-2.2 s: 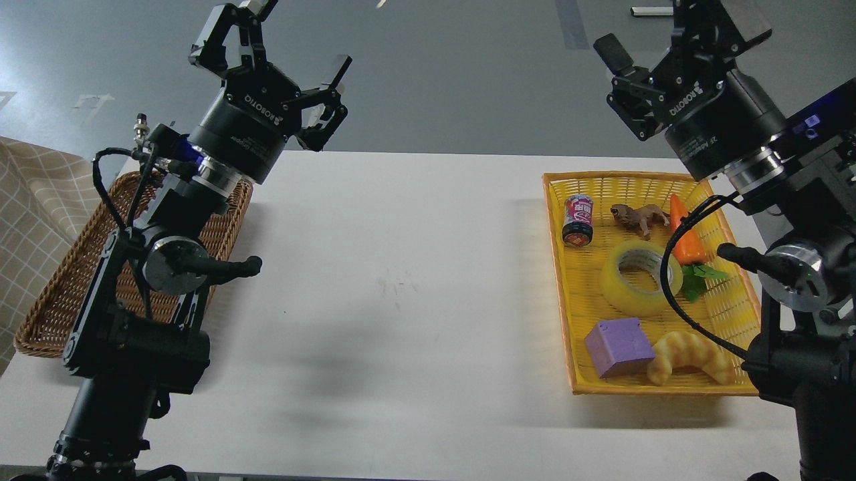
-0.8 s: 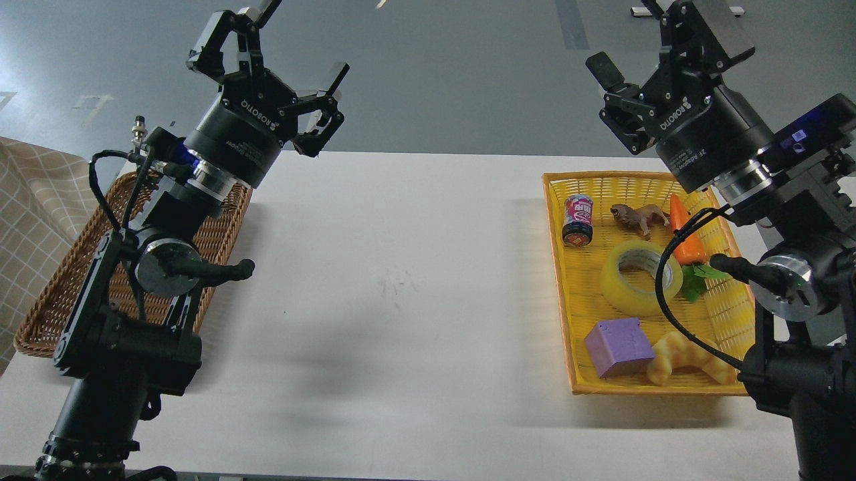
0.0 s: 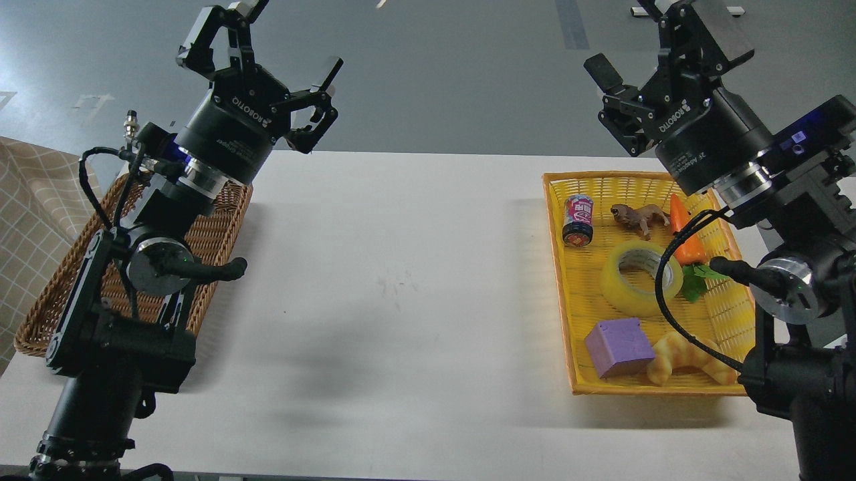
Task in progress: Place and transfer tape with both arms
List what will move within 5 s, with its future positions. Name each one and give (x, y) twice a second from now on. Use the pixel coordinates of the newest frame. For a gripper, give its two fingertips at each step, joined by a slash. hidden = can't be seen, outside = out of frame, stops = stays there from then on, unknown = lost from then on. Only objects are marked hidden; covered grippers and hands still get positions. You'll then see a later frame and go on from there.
robot's left gripper: outside/(332, 55) outside/(334, 56) outside/(329, 59) outside/(335, 53) outside/(332, 54) outside/(329, 54) outside/(324, 59) outside/(317, 58) (252, 0)/(317, 64) (257, 9)/(320, 71) (259, 11)/(322, 73)
robot's right gripper: outside/(594, 53) outside/(595, 58) outside/(593, 61) (694, 35)/(700, 84) (647, 133)/(699, 132) (637, 173)/(689, 164) (656, 201)/(707, 194) (658, 260)/(706, 257) (654, 267)/(690, 266) (664, 270)/(674, 270) (667, 267)/(675, 267)

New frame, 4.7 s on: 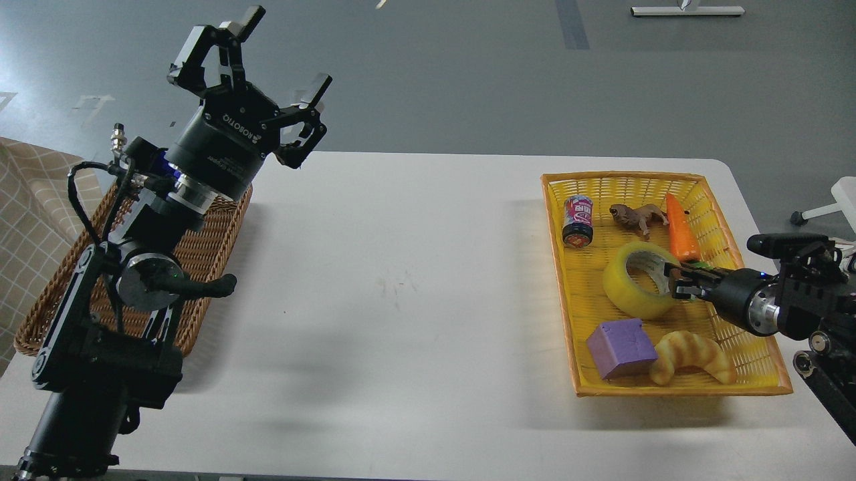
yellow tape roll: (643, 279) (641, 257) (598, 195) (475, 223) (414, 257) (418, 276) (419, 283) stops
robot's left gripper: (258, 10)/(321, 72) (260, 15)/(322, 77) (267, 15)/(328, 77) (260, 17)/(323, 78) (255, 26)/(317, 86) (254, 44)/(314, 102) (253, 55)/(312, 111) (242, 42)/(306, 99) (249, 39)/(314, 96) (268, 27)/(316, 85) (369, 117)/(342, 141)
robot's right gripper: (666, 270)/(674, 270) (665, 246)/(674, 246) (610, 178)/(619, 175) (449, 189)/(457, 185) (431, 244)/(440, 239) (433, 261)/(448, 254) (436, 252)/(467, 240) (422, 153)/(470, 147) (619, 14)/(592, 73) (732, 10)/(664, 74) outside/(663, 57)

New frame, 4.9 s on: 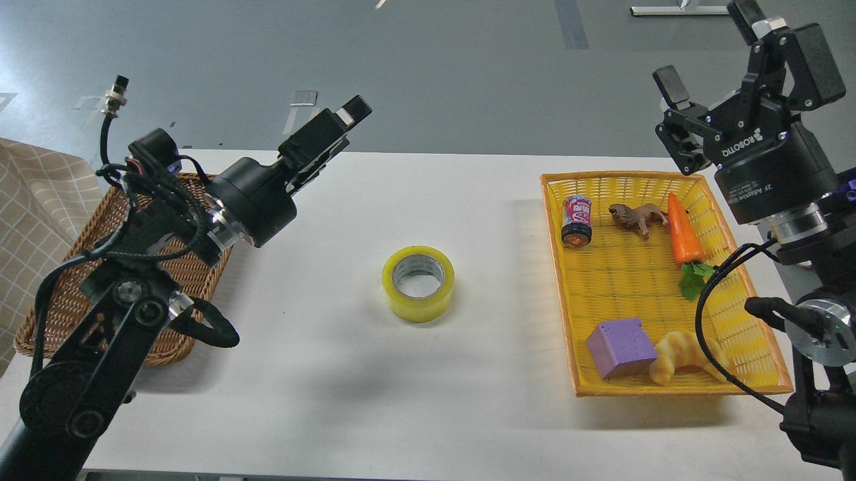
yellow tape roll: (419, 283) (419, 283) (419, 283) (419, 283) (419, 283) (419, 283) (421, 285) (423, 289) (422, 271) (397, 229) (325, 175)
robot's left gripper: (359, 98)/(343, 132) (423, 191)/(376, 182) (435, 211)/(391, 191) (427, 236)/(385, 215) (430, 250)/(390, 228) (430, 260)/(395, 239) (426, 260)/(402, 246) (417, 266)/(410, 261) (404, 255)/(404, 255) (385, 206)/(385, 206) (311, 144)/(311, 144)
robot's right gripper: (740, 1)/(665, 66) outside/(653, 41) outside/(650, 36) outside/(641, 40) outside/(642, 45) outside/(642, 48) outside/(647, 53) outside/(649, 58) (716, 0)/(647, 68) (713, 7)/(646, 74) (695, 12)/(632, 78)

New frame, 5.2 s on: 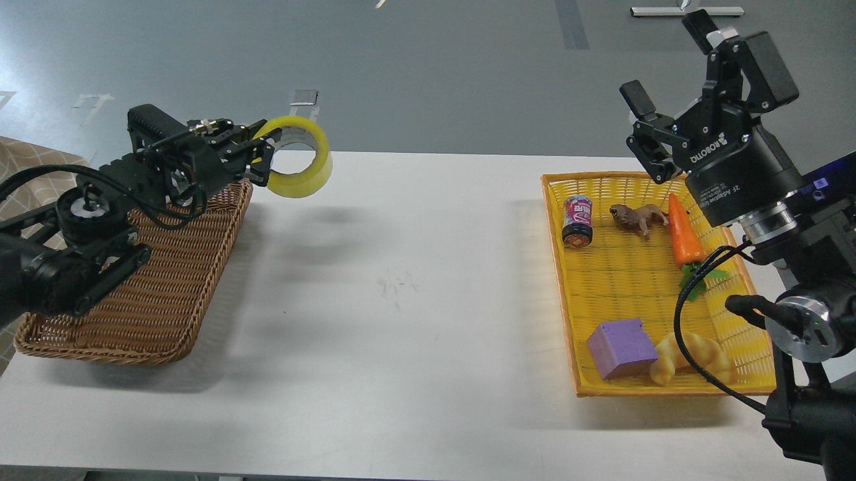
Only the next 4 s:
yellow tape roll: (293, 156) (190, 169) (157, 215) (150, 242) (151, 250) stops
robot's left gripper: (278, 132)/(278, 132) (165, 136)/(165, 136) (128, 191)/(128, 191) (132, 224)/(118, 218) (138, 236)/(99, 222) (125, 184)/(70, 175) (169, 110)/(138, 131) (266, 24)/(267, 63) outside
robot's right gripper: (693, 13)/(630, 79) (686, 20)/(625, 85) (684, 22)/(623, 87) (683, 24)/(623, 88) (684, 24)/(624, 88) (682, 28)/(623, 92) (732, 17)/(656, 79) (724, 38)/(652, 97) (718, 33)/(646, 93)

